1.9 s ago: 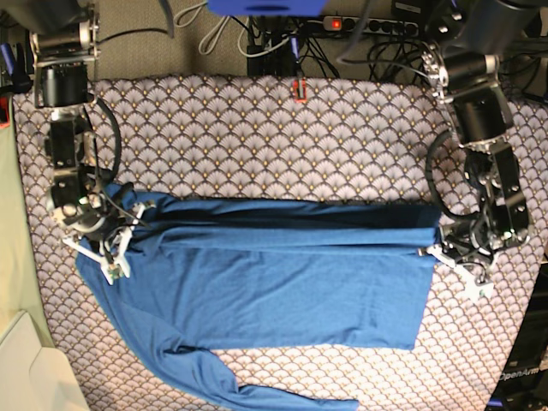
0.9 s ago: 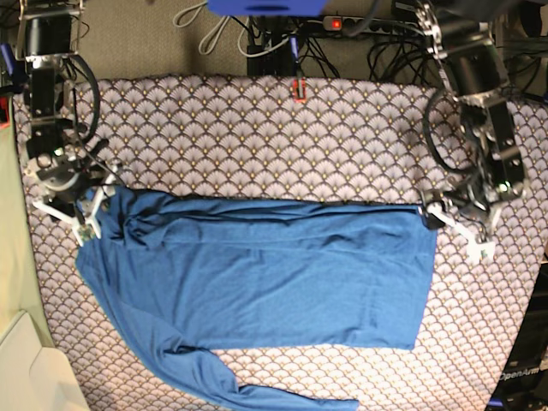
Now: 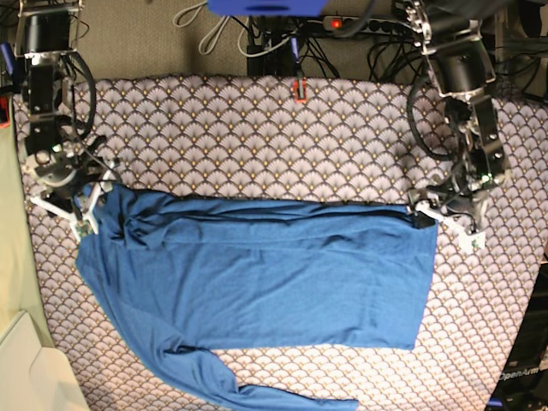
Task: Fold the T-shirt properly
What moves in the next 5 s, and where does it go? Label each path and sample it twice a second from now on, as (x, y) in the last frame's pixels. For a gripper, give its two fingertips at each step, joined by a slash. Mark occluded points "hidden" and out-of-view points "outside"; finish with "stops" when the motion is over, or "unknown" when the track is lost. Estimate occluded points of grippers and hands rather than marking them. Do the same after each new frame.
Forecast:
blue long-sleeved T-shirt: (247, 282) (246, 280) (246, 280) (246, 278) (246, 271) (249, 258) (252, 234) (254, 212) (254, 204) stops
robot's left gripper: (442, 212)/(411, 220) (425, 216)/(420, 217) (425, 218)/(422, 219) (431, 217)/(429, 218) (438, 212)/(435, 213) (456, 209)/(453, 209) (470, 172)/(467, 172) (465, 134)/(462, 133) (465, 134)/(462, 133) (466, 133)/(462, 133) (478, 120)/(450, 117)
robot's right gripper: (103, 201)/(81, 210) (93, 180)/(71, 188) (95, 180)/(73, 188) (92, 192)/(82, 196) (74, 182)/(71, 183) (76, 172)/(73, 174) (69, 152)/(66, 154) (68, 121)/(65, 123) (69, 121)/(66, 124) (74, 117)/(66, 123) (70, 121)/(48, 134)

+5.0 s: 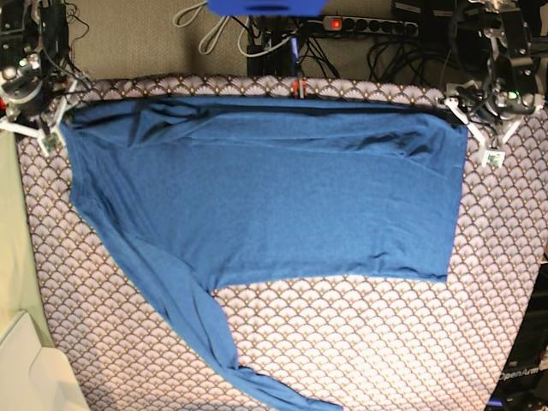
robot's left gripper: (478, 120)/(450, 117) (508, 157)/(479, 156) (498, 236)/(471, 242) (479, 261)/(454, 267) (468, 269)/(443, 274) (470, 267)/(446, 274) (467, 267)/(443, 274) (467, 267)/(442, 274) (468, 274)/(443, 281) stops
robot's right gripper: (70, 121)/(48, 134) (59, 175)/(35, 186) (111, 254)/(90, 263) (121, 260)/(101, 265) (131, 256)/(111, 261) (128, 254)/(127, 255) (120, 251)/(119, 252) (119, 272)/(117, 272) (121, 271)/(119, 271) (131, 263)/(111, 272) (135, 256)/(115, 263)

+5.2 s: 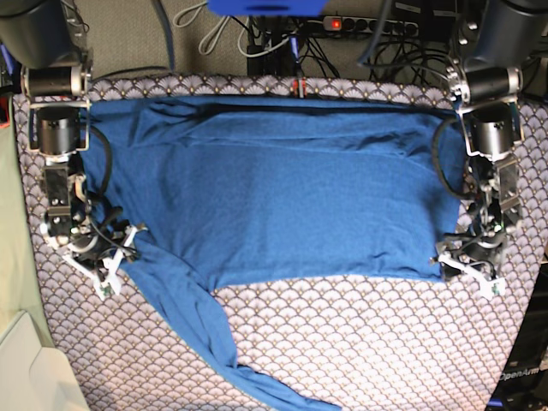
blue long-sleeved T-shirt: (254, 204) (254, 204) (254, 204) (254, 204) (254, 204) (255, 205) (255, 205) (255, 203) (255, 199) (251, 190) (246, 181)
robot's left gripper: (467, 272)/(443, 279) (467, 273)/(443, 279) (454, 281)/(428, 285) (450, 276)/(425, 281) (449, 266)/(425, 272) (438, 267)/(436, 267) (439, 286)/(438, 286) (440, 268)/(439, 268) (461, 263)/(460, 263) (459, 250)/(458, 250) (459, 230)/(458, 230)
robot's right gripper: (135, 256)/(115, 263) (127, 259)/(126, 260) (128, 253)/(127, 254) (131, 253)/(129, 253) (131, 253)/(130, 253) (131, 253)/(130, 253) (129, 260)/(128, 261) (117, 247)/(116, 247) (118, 238)/(117, 239) (90, 220)/(89, 221) (82, 192)/(80, 193)

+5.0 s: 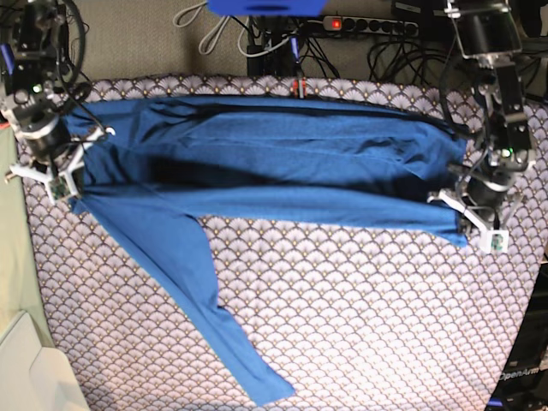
blue long-sleeved T-shirt: (247, 182) (245, 172) stops
robot's left gripper: (459, 232)/(457, 232) (463, 211)/(461, 211) (464, 191)/(462, 191) (460, 175)/(458, 175) (473, 177)/(450, 175) (473, 177)/(447, 175) (471, 176)/(446, 175) stops
robot's right gripper: (83, 194)/(81, 195) (83, 166)/(82, 167) (82, 162)/(81, 163) (88, 137)/(86, 138) (93, 137)/(80, 143) (74, 192)/(51, 200) (155, 277)/(135, 287) (179, 296)/(159, 299) (181, 282)/(162, 284) (186, 281)/(172, 283) (180, 279)/(179, 279)

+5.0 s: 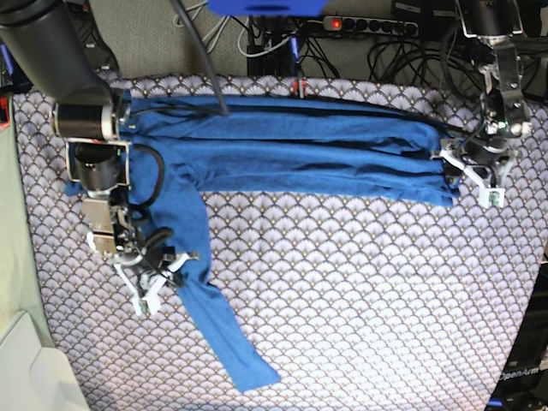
blue long-sleeved T-shirt: (244, 168) (243, 167) (247, 161) (253, 155) stops
robot's left gripper: (468, 178)/(443, 178) (468, 178)/(443, 177) (468, 178)/(442, 178) (468, 178)/(442, 178) (468, 178)/(442, 177) (468, 178)/(442, 178) (468, 178)/(442, 178) (468, 178)/(442, 178) (472, 209)/(443, 206) (390, 268)/(358, 257) (233, 255)/(207, 234)
robot's right gripper: (180, 279)/(179, 279) (171, 291)/(169, 291) (198, 253)/(196, 254) (273, 198)/(270, 199) (317, 174)/(315, 175) (342, 158)/(340, 159) (341, 154)/(339, 156) (339, 147)/(320, 166) (265, 175)/(243, 193) (163, 194)/(139, 205) (69, 190)/(46, 199)

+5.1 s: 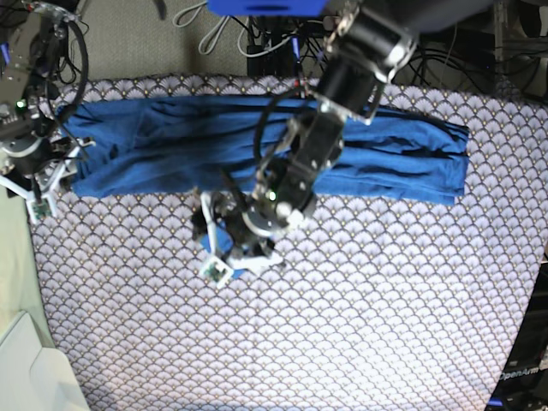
robot's left gripper: (225, 260)/(200, 239) (221, 248)/(200, 226) (223, 242)/(203, 221) (225, 250)/(203, 230) (223, 246)/(213, 237) (213, 251)/(212, 250) (265, 267)/(263, 266) (380, 243)/(378, 242) (435, 192)/(434, 191) (457, 177)/(456, 176) (457, 177)/(456, 176)
robot's right gripper: (66, 189)/(43, 197) (65, 182)/(42, 190) (65, 182)/(42, 190) (66, 182)/(42, 190) (66, 182)/(42, 190) (66, 182)/(42, 190) (78, 188)/(55, 196) (118, 200)/(94, 210) (131, 197)/(108, 209) (135, 195)/(111, 206) (135, 194)/(111, 205)

